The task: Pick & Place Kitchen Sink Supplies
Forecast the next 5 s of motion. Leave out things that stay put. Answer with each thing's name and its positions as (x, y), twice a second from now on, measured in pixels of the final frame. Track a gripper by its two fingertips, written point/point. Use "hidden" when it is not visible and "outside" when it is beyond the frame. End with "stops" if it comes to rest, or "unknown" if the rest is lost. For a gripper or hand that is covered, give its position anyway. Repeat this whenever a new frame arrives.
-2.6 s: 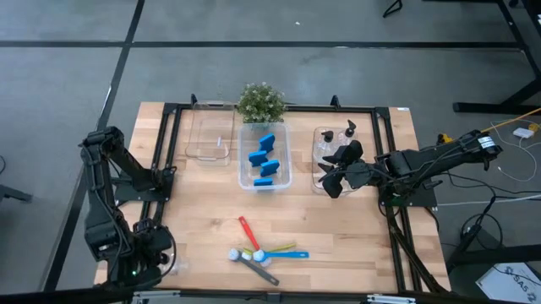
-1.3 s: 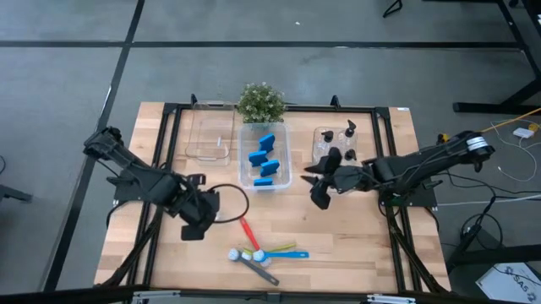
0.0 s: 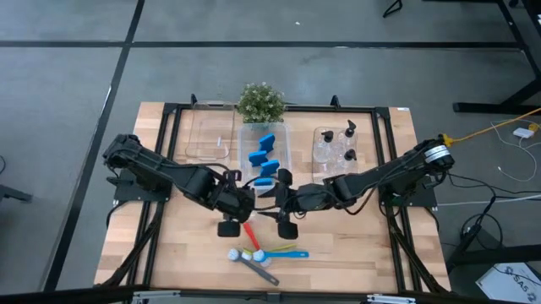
clear soap dispenser bottle: (249, 211) (260, 208) (265, 207) (270, 205) (273, 203) (278, 197) (290, 187) (304, 176) (317, 166) (325, 161) (324, 166)
robot's left gripper: (243, 204)/(243, 209) (254, 197)/(255, 202) (261, 197)/(262, 203) (263, 196)/(263, 201) (265, 193)/(265, 205) (257, 176)/(260, 192) (239, 170)/(243, 181) (247, 187)/(248, 197) stops
robot's right gripper: (257, 211)/(258, 197) (257, 209)/(259, 188) (258, 206)/(261, 187) (260, 202)/(261, 192) (261, 202)/(262, 193) (277, 197)/(279, 188) (295, 190)/(298, 181) (318, 165)/(324, 158) (321, 155)/(328, 150) stops

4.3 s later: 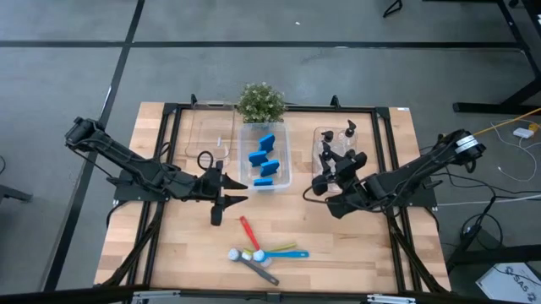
clear soap dispenser bottle: (325, 160) (324, 164) (323, 168) (323, 170) (324, 169) (325, 169) (324, 168) (323, 167) (324, 169) stops
robot's right gripper: (320, 154)/(327, 150) (320, 154)/(328, 150) (316, 159)/(325, 154) (307, 166)/(317, 158) (311, 163)/(320, 155) (317, 167)/(327, 159) (321, 175)/(330, 166) (324, 168)/(332, 159) (323, 170)/(332, 160) (326, 180)/(335, 165) (324, 195)/(333, 181)

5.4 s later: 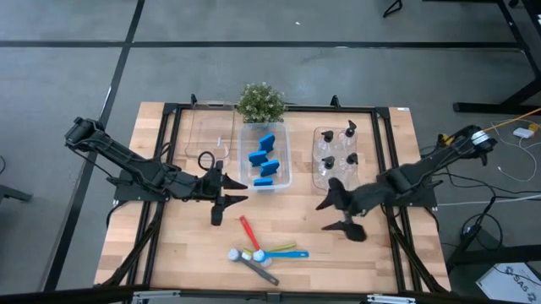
robot's left gripper: (248, 188)/(248, 197) (248, 188)/(248, 197) (248, 188)/(248, 197) (249, 186)/(249, 195) (253, 175)/(254, 184) (255, 164)/(256, 173) (255, 153)/(257, 162) (256, 140)/(259, 149) (255, 131)/(258, 140) (251, 122)/(255, 130) (257, 175)/(257, 185)
robot's right gripper: (320, 227)/(315, 208) (339, 222)/(330, 204) (350, 219)/(341, 201) (360, 223)/(349, 206) stops

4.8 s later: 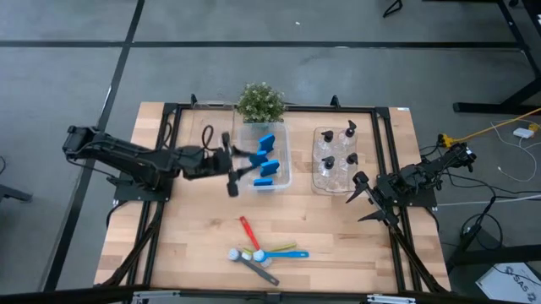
clear plastic tray: (211, 133) (211, 133) (211, 133) (211, 133) (211, 133) (211, 133) (211, 133) (208, 139) (206, 153) (204, 175) (205, 186)
robot's left gripper: (259, 155)/(260, 164) (251, 197)/(249, 207) (249, 238)/(246, 248) (233, 241)/(231, 250) (211, 177)/(213, 186) (212, 160)/(213, 168) (208, 157)/(210, 164) (206, 164)/(207, 172) (204, 185)/(205, 192) (201, 209)/(202, 216) (209, 229)/(210, 236)

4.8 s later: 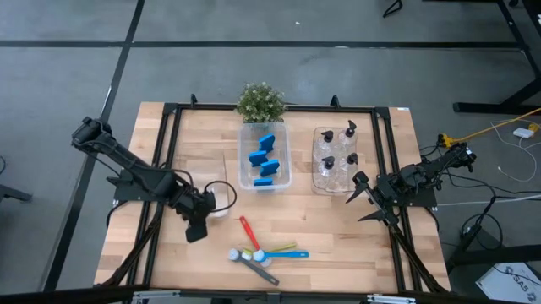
clear plastic tray: (205, 185) (205, 189) (205, 193) stops
robot's left gripper: (204, 221)/(205, 228) (213, 227)/(212, 235) (242, 233)/(238, 242) (254, 248)/(248, 257) (259, 253)/(253, 261) (266, 252)/(261, 259) (265, 253)/(260, 261) (266, 250)/(260, 263) (266, 254)/(259, 268) (263, 251)/(259, 262) (261, 253)/(260, 257)

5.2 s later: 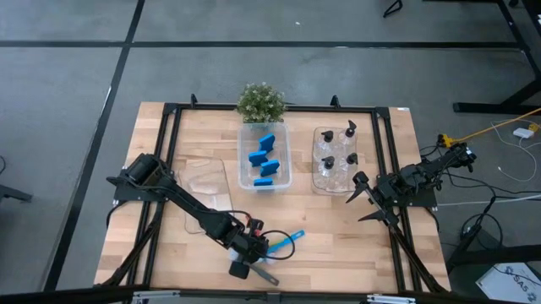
blue dish brush: (278, 246) (278, 244) (277, 242) (277, 240) (276, 239) (276, 239) (273, 237) (272, 235) (273, 233) (276, 230) (264, 220)
green dish brush: (266, 247) (266, 246) (266, 245) (265, 244) (265, 243) (266, 242) (265, 240) (264, 238) stops
robot's left gripper: (260, 255)/(260, 256) (261, 255)/(261, 255) (260, 251)/(260, 251) (264, 250)/(264, 250) (276, 235)/(277, 242) (273, 234)/(276, 247) (272, 232)/(275, 243) (273, 234)/(274, 237) (274, 233)/(275, 235) (276, 232)/(276, 234) (267, 222)/(268, 224)

